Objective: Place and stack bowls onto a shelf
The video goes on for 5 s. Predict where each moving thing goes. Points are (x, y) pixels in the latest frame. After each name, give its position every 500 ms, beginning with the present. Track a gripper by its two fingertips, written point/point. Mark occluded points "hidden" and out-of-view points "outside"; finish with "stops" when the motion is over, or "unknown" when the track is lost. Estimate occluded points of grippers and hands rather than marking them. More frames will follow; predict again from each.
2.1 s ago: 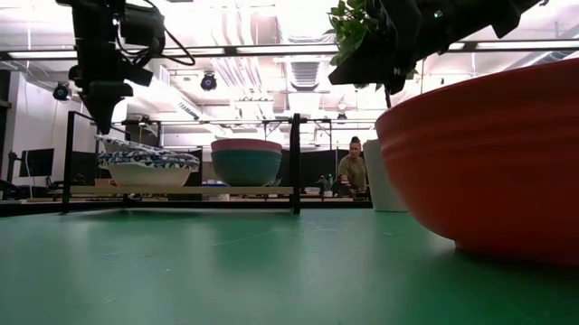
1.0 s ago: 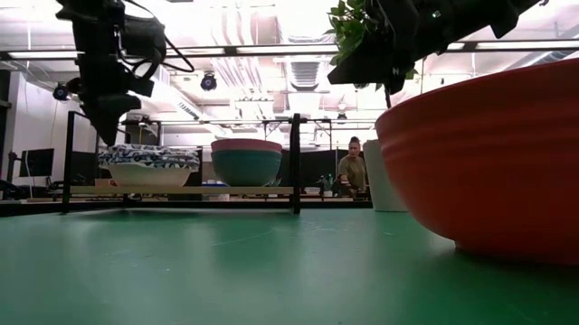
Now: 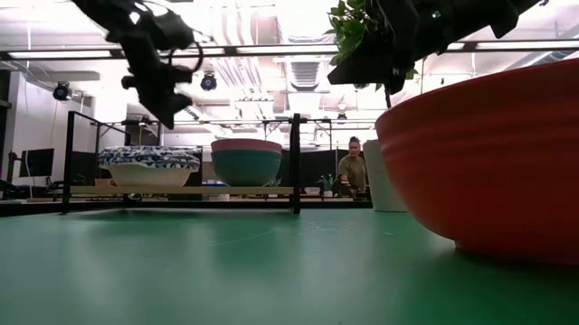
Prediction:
red bowl: (536, 162) (536, 162) (536, 162) (536, 162) (536, 162) (536, 162) (536, 162) (536, 162) (363, 56) (299, 54) (271, 85)
robot's left gripper: (168, 124)/(170, 125) (169, 145)/(171, 146) (167, 138)/(169, 138) (185, 85)/(185, 83) (177, 49)/(175, 46) (180, 36)/(177, 33) (180, 37)/(178, 34) (179, 39)/(177, 36) (181, 34)/(180, 31) (155, 2)/outside (143, 2)/outside
robot's right gripper: (327, 80)/(327, 80) (327, 80)/(327, 80) (327, 80)/(327, 80) (320, 42)/(320, 42) (343, 35)/(343, 35) (386, 92)/(385, 93) (417, 106)/(400, 121) (444, 161)/(432, 167) (356, 89)/(356, 89) (257, 29)/(257, 29) (252, 73)/(252, 73)

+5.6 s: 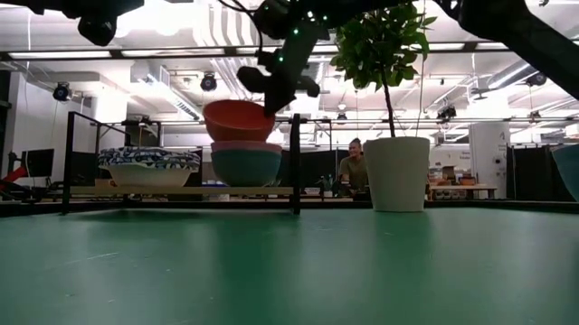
red bowl: (239, 123) (239, 132) (240, 141) (241, 149) stops
robot's right gripper: (265, 113)/(265, 113) (262, 115)/(268, 115) (267, 115)/(269, 115) (271, 128)/(271, 128) (237, 113)/(237, 113) (230, 133)/(231, 133) (228, 129)/(229, 129) (207, 88)/(207, 88) (225, 130)/(225, 130) (218, 108)/(218, 108) (212, 113)/(212, 113)

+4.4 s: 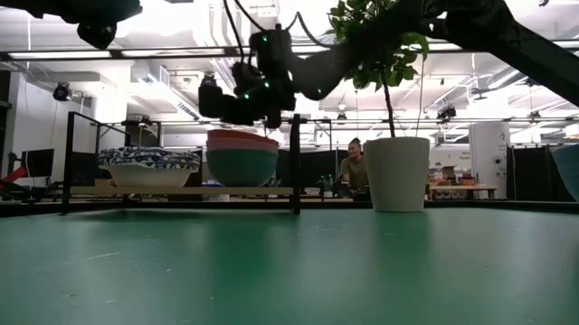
blue bowl: (577, 174) (577, 174) (577, 174) (577, 174) (577, 174) (577, 174) (577, 174) (576, 175) (574, 175) (574, 175) (533, 140)
robot's right gripper: (222, 115)/(222, 115) (215, 108)/(215, 108) (210, 127)/(210, 127) (206, 105)/(206, 105) (243, 67)/(243, 67) (402, 79)/(403, 79) (474, 96)/(486, 96) outside outside outside (564, 119)/(564, 119)

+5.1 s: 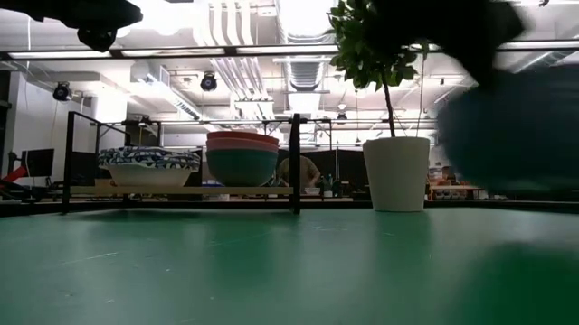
blue bowl: (523, 132) (259, 9) (248, 66) (238, 122) (242, 135) (242, 135) (242, 141) stops
robot's left gripper: (142, 19)/(140, 16) (142, 19)/(140, 16) (142, 19)/(140, 16) (142, 19)/(140, 16) (142, 19)/(140, 16) (141, 21)/(139, 18) (141, 21)/(139, 18) (141, 21)/(139, 18) (141, 22)/(139, 19) (139, 38)/(137, 34) (124, 34)/(120, 30)
robot's right gripper: (496, 95)/(496, 95) outside (247, 70)/(247, 70) (243, 114)/(244, 113) (236, 99)/(239, 95) (236, 103)/(237, 103) (236, 123)/(237, 123) (243, 109)/(243, 109) (233, 91)/(233, 91) (243, 88)/(243, 88) (326, 87)/(326, 87)

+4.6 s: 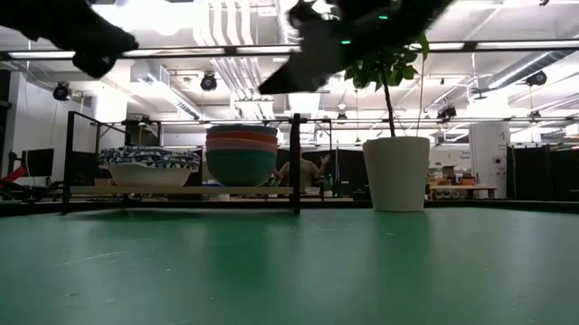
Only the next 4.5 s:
robot's left gripper: (136, 46)/(134, 42) (121, 36)/(117, 33) (118, 54)/(114, 50) (109, 56)/(103, 52) (130, 78)/(126, 75) (130, 83)/(127, 79) stops
robot's right gripper: (256, 90)/(256, 90) (339, 83)/(339, 83) (392, 72)/(391, 72) (425, 56)/(425, 56) (455, 63)/(454, 64) (452, 101)/(452, 102) stops

